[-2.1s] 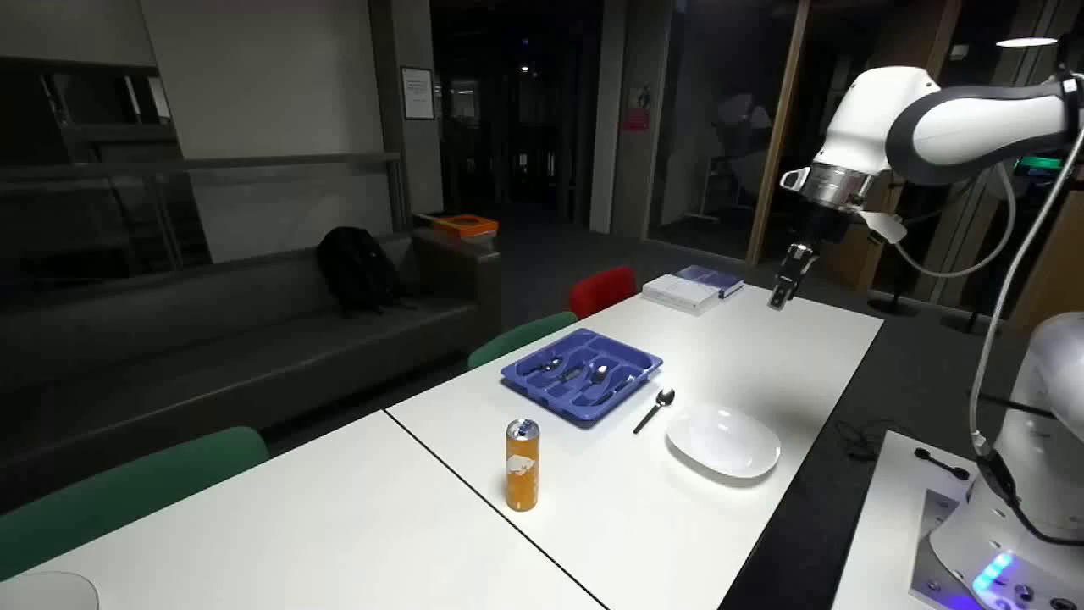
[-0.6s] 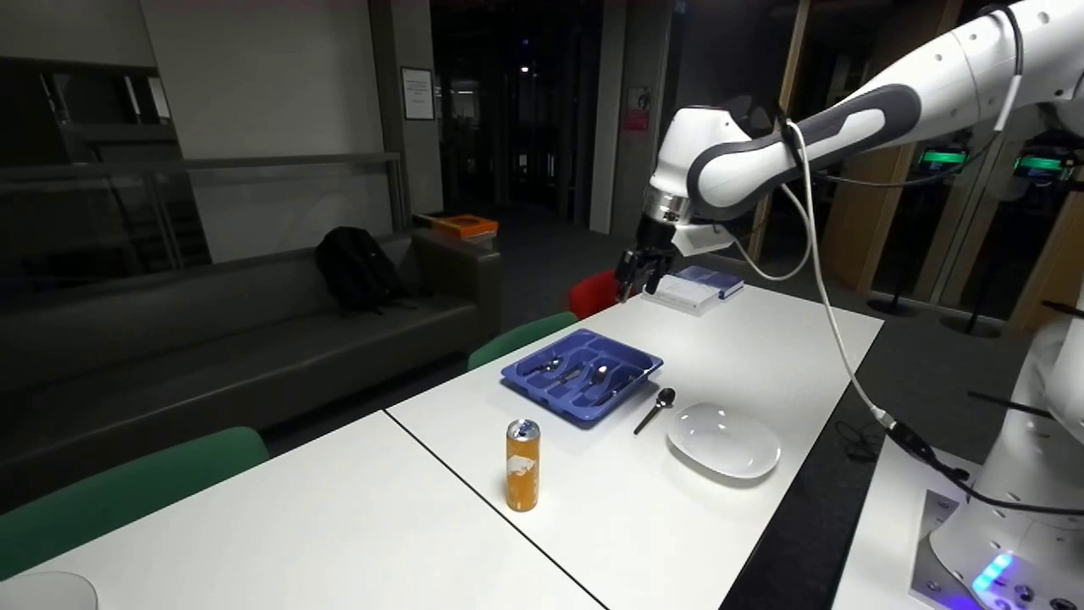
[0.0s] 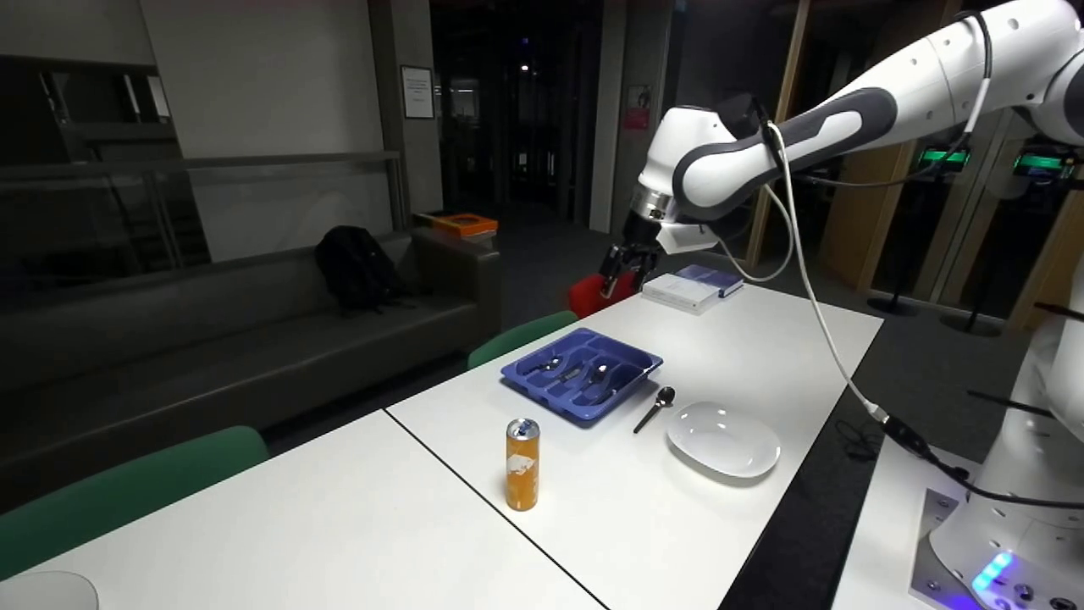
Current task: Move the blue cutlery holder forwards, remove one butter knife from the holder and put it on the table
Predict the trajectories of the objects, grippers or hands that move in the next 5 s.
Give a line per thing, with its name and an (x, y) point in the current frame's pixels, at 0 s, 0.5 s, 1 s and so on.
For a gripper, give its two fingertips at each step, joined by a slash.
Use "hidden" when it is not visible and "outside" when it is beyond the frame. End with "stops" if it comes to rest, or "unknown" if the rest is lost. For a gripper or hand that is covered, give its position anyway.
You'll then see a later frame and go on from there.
gripper: (633, 289)/(605, 295) (634, 328)/(607, 337) (634, 359)/(609, 368) (628, 358)/(604, 368) (622, 371)/(597, 385) (618, 377)/(594, 391) (618, 379)/(595, 392) (620, 381)/(596, 394) (622, 382)/(598, 396) (629, 387)/(606, 401) (635, 390)/(612, 405)

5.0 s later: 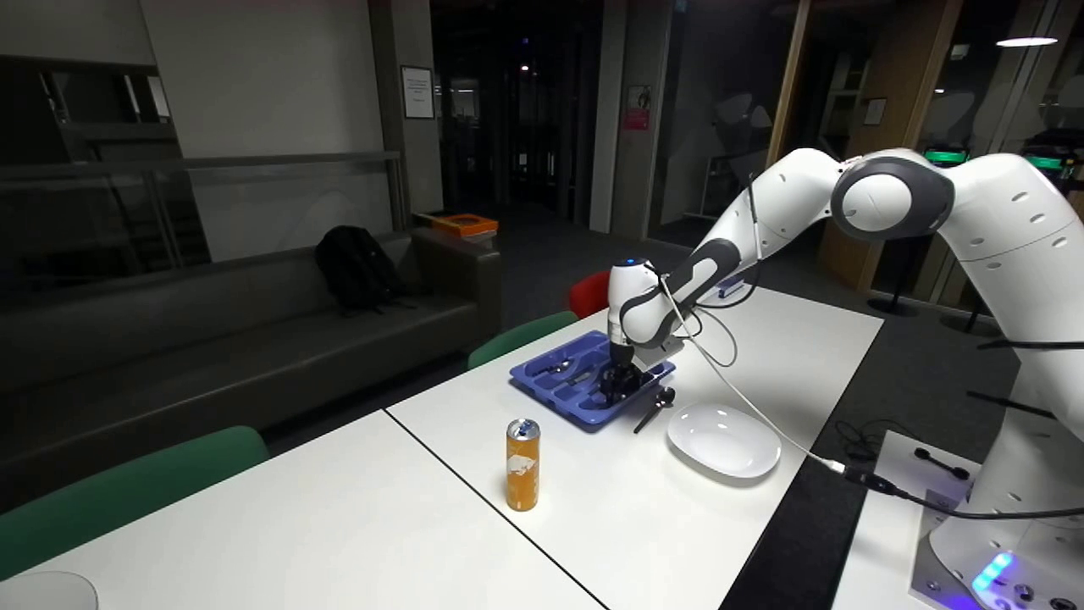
gripper: (635, 390)/(612, 405) (626, 390)/(601, 402) (613, 391)/(587, 400) (612, 391)/(584, 400) (611, 390)/(584, 400) (618, 398)/(593, 410) (625, 403)/(600, 416) (630, 407)/(606, 420) (628, 404)/(604, 418) (608, 369)/(583, 382) (601, 334)/(575, 346)

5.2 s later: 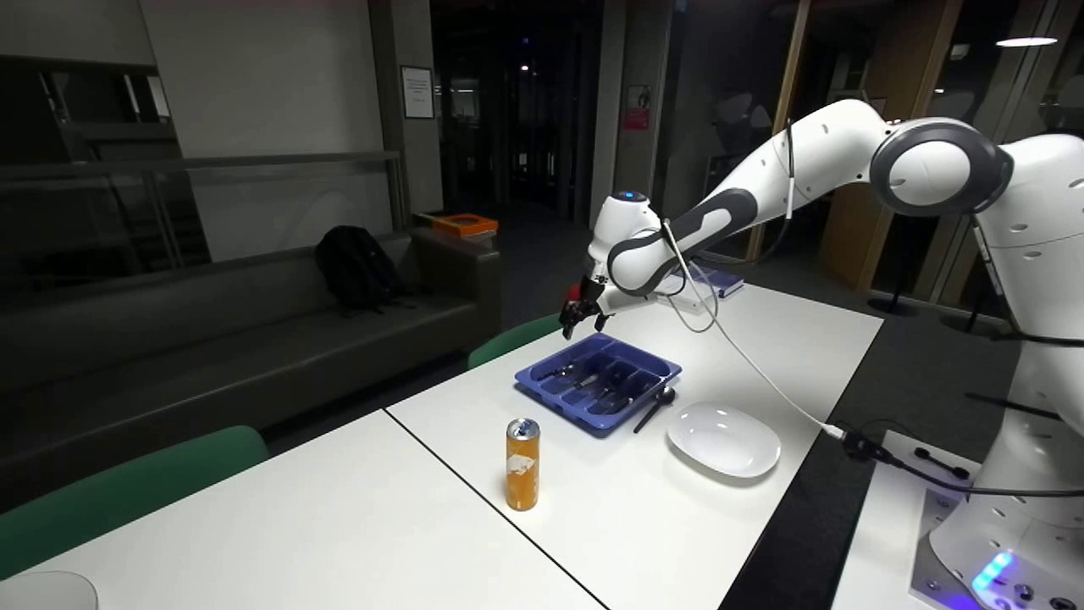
gripper: (597, 329)/(568, 337) (590, 337)/(555, 335) (593, 347)/(557, 336) (593, 352)/(559, 341) (601, 362)/(570, 348) (596, 370)/(564, 358) (591, 383)/(561, 371) (594, 382)/(565, 370) (587, 382)/(574, 376) stops

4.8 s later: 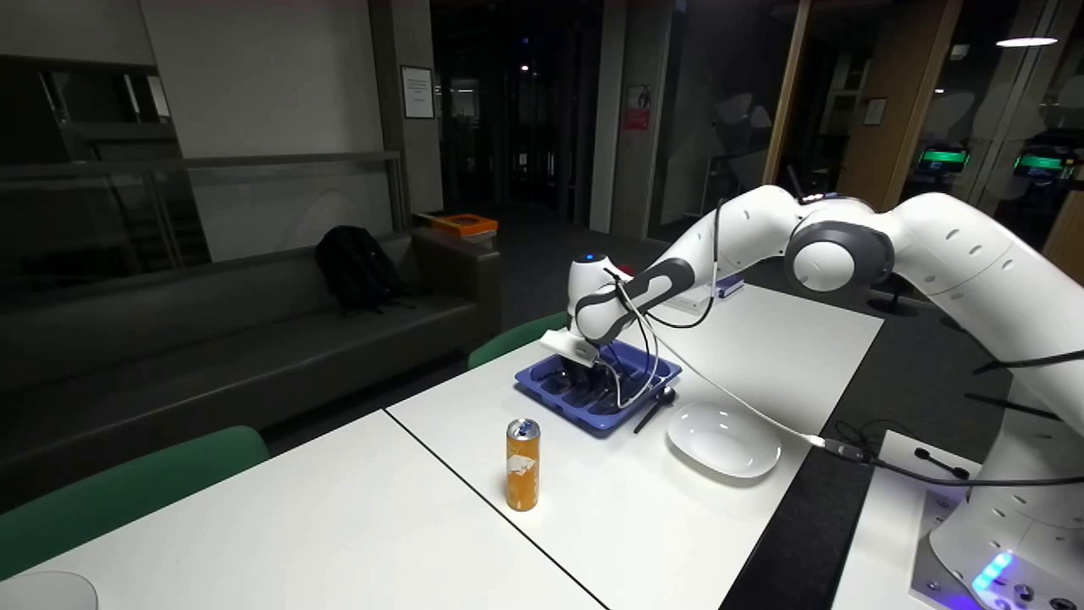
butter knife: (581, 385) (581, 385) (581, 385) (581, 385) (580, 384) (577, 379) (572, 367) (567, 360) (571, 370) (577, 378) (582, 388)
gripper: (590, 391)/(575, 384) (587, 389)/(573, 383) (586, 388)/(575, 382) (583, 386)/(577, 383) (580, 385)/(576, 383) (580, 377)/(576, 375) (578, 346)/(575, 344) (572, 343)/(568, 342) (578, 361)/(573, 361) (579, 366)/(574, 366) (576, 374)/(571, 374)

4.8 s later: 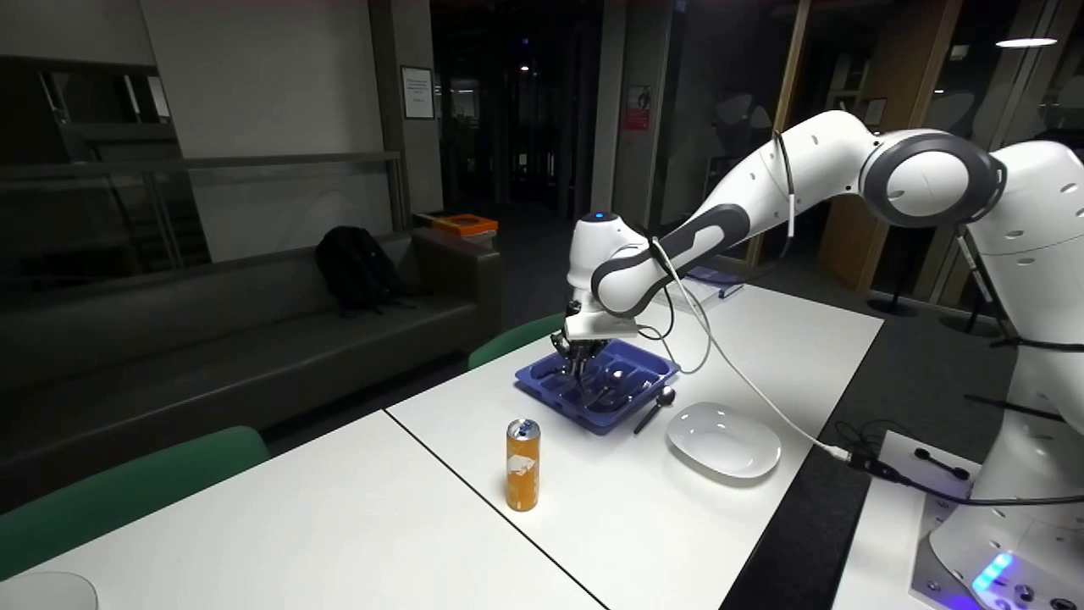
butter knife: (578, 381) (589, 398) (600, 411) (610, 417) (619, 423) (624, 427) (631, 436) (646, 453) (660, 464) (670, 470) (674, 473)
gripper: (578, 370)/(573, 371) (580, 383)/(575, 384) (605, 409)/(600, 411) (619, 415)/(614, 416) (619, 414)/(614, 416) (619, 414)/(614, 416) (623, 423)/(619, 425) (642, 445)/(637, 447) (655, 458)/(650, 460) (669, 462)/(665, 465) (675, 465)/(671, 467)

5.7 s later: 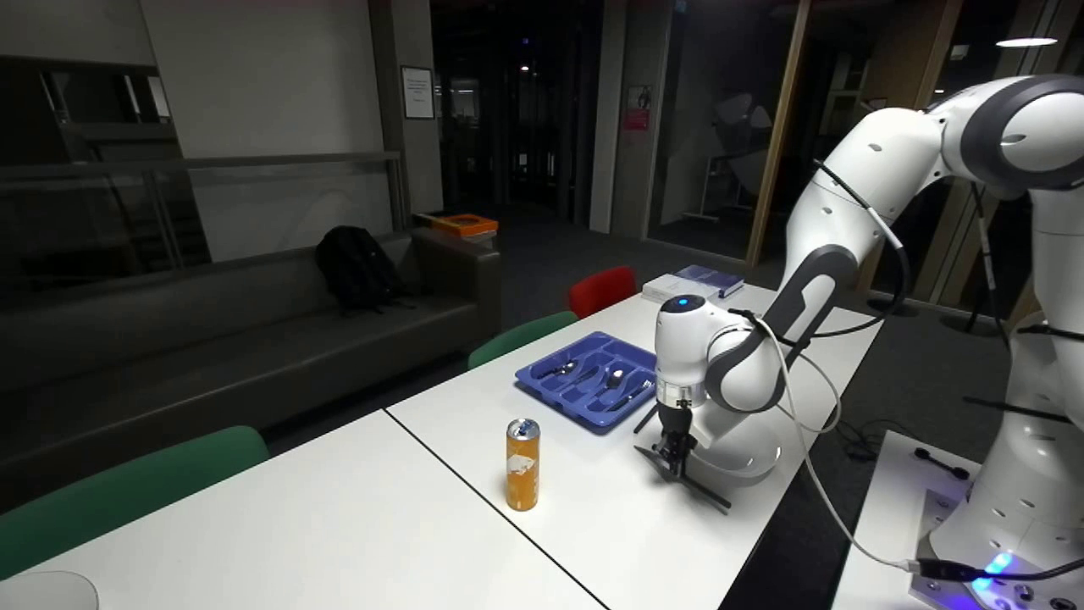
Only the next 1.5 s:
gripper: (678, 469)/(674, 472) (678, 475)/(675, 478) (684, 471)/(670, 484) (674, 463)/(648, 487)

